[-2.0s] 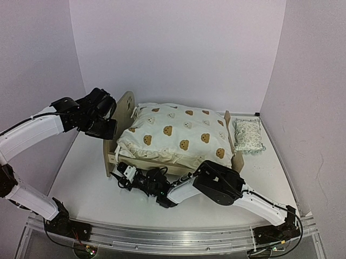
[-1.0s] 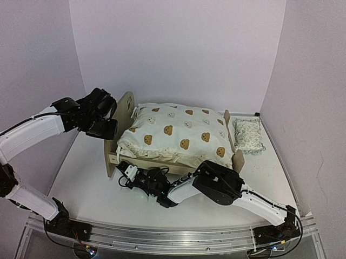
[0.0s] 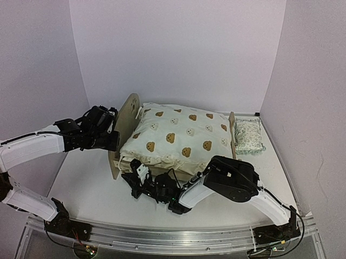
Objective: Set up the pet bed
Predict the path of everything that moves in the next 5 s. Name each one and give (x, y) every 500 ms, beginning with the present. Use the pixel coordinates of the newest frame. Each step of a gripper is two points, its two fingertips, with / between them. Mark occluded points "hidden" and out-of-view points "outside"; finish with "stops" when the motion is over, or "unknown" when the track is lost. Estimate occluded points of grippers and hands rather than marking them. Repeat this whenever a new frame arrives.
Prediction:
wooden pet bed frame: (174, 145) (175, 144) (176, 144) (177, 144) (182, 137) stops
white bear-print cushion with ties: (177, 138) (178, 137) (179, 137) (180, 136) (184, 130) stops
robot's left gripper: (115, 140)/(117, 141) (111, 149)/(123, 150) (109, 160)/(119, 160) (116, 184)/(126, 185) (125, 183)/(134, 185) (132, 181)/(141, 185) (137, 174)/(144, 178) (141, 177)/(141, 177) (139, 178)/(139, 178) (138, 188)/(138, 188) (132, 190)/(138, 189)
robot's right gripper: (123, 175)/(123, 175) (126, 176)/(126, 176) (130, 176)/(130, 176) (133, 171)/(133, 171) (144, 164)/(144, 164) (142, 165)/(142, 165) (142, 165)/(142, 165) (140, 164)/(143, 167) (139, 166)/(144, 170) (144, 180)/(148, 183) (149, 186)/(155, 186)

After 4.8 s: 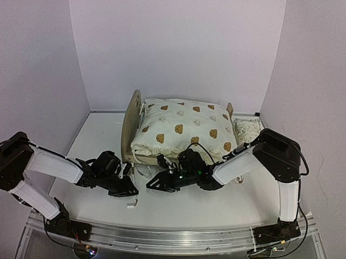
robot's left gripper: (135, 193)/(137, 192) (127, 187)/(136, 185) (120, 186)/(130, 184) (114, 187)/(124, 185) (114, 191)/(123, 189) (114, 192)/(124, 190) (114, 191)/(124, 190) (114, 191)/(124, 189) (119, 197)/(127, 196) (123, 195)/(127, 195) (126, 192)/(127, 192)
robot's right gripper: (148, 185)/(153, 187) (146, 184)/(154, 182) (141, 179)/(150, 176) (143, 178)/(147, 177) (145, 186)/(151, 183) (144, 177)/(152, 174) (145, 177)/(145, 177) (144, 185)/(144, 185) (152, 186)/(152, 186) (154, 186)/(154, 186) (148, 185)/(148, 185)

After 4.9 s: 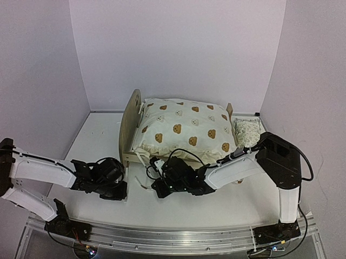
robot's left gripper: (125, 195)/(125, 195) (129, 192)/(129, 192) (127, 199)/(129, 199) (128, 201)/(130, 201) (118, 191)/(129, 190) (103, 194)/(116, 193) (104, 188)/(116, 184) (97, 193)/(113, 181) (105, 194)/(115, 184) (109, 194)/(115, 186) (113, 191)/(113, 191)
robot's right gripper: (153, 186)/(153, 186) (135, 186)/(135, 186) (131, 189)/(134, 188) (139, 192)/(143, 190) (144, 192)/(149, 190) (150, 194)/(155, 192) (151, 194)/(156, 192) (153, 197)/(158, 194) (155, 196)/(160, 194) stops

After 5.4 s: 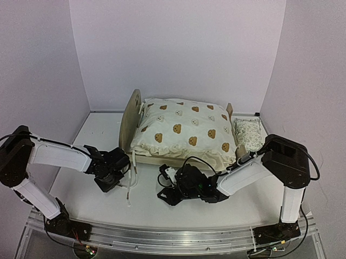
robot's left gripper: (114, 183)/(114, 183) (126, 174)/(126, 174) (133, 172)/(133, 172) (132, 173)/(132, 173) (142, 172)/(142, 172) (143, 172)/(143, 172) (143, 171)/(143, 171) (145, 169)/(145, 169) (149, 169)/(149, 169) (155, 166)/(155, 166) (156, 166)/(156, 166)
robot's right gripper: (159, 195)/(163, 192) (160, 190)/(164, 187) (163, 184)/(167, 181) (162, 182)/(166, 179) (161, 179)/(165, 176) (157, 177)/(161, 173) (150, 176)/(155, 172) (154, 174)/(154, 174) (154, 173)/(154, 172) (153, 174)/(154, 173) (158, 180)/(162, 176)

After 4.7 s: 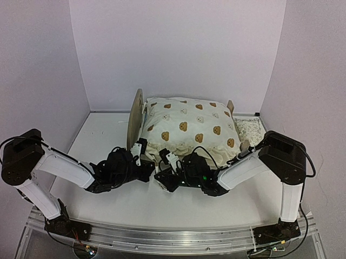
robot's left gripper: (156, 165)/(156, 165) (157, 166)/(157, 166) (158, 165)/(158, 165) (157, 165)/(157, 165) (157, 165)/(157, 165) (156, 164)/(156, 164) (157, 163)/(157, 163) (152, 162)/(158, 163) (142, 169)/(150, 170) (146, 186)/(155, 189) (157, 186)/(165, 188)
robot's right gripper: (155, 177)/(157, 175) (160, 178)/(166, 172) (172, 165)/(177, 162) (160, 169)/(165, 166) (157, 172)/(161, 168) (154, 171)/(159, 167) (154, 169)/(157, 166) (156, 166)/(156, 166) (159, 164)/(159, 164) stops

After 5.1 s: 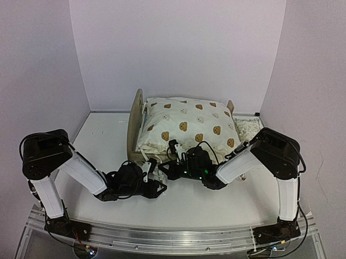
wooden pet bed frame: (187, 135) (187, 135) (187, 135) (187, 135) (187, 135) (187, 135) (187, 134) (187, 134) (187, 134) (182, 134) (176, 134)
white bear-print cushion with ties: (189, 129) (189, 129) (189, 129) (189, 129) (189, 129) (189, 129) (189, 129) (189, 128) (189, 128) (184, 129) (179, 129)
robot's left gripper: (159, 185)/(166, 187) (162, 186)/(162, 186) (147, 189)/(147, 189) (139, 188)/(139, 188) (133, 190)/(133, 190) (133, 193)/(133, 193) (130, 194)/(138, 195) (124, 187)/(143, 191) (120, 179)/(140, 183) (120, 179)/(140, 184) (123, 176)/(143, 182)
robot's right gripper: (159, 166)/(160, 166) (158, 166)/(158, 166) (155, 159)/(155, 159) (143, 142)/(143, 142) (136, 127)/(136, 127) (142, 123)/(142, 123) (149, 130)/(155, 128) (197, 118)/(213, 116) (237, 141)/(252, 141) (240, 151)/(245, 152) (217, 160)/(224, 160)

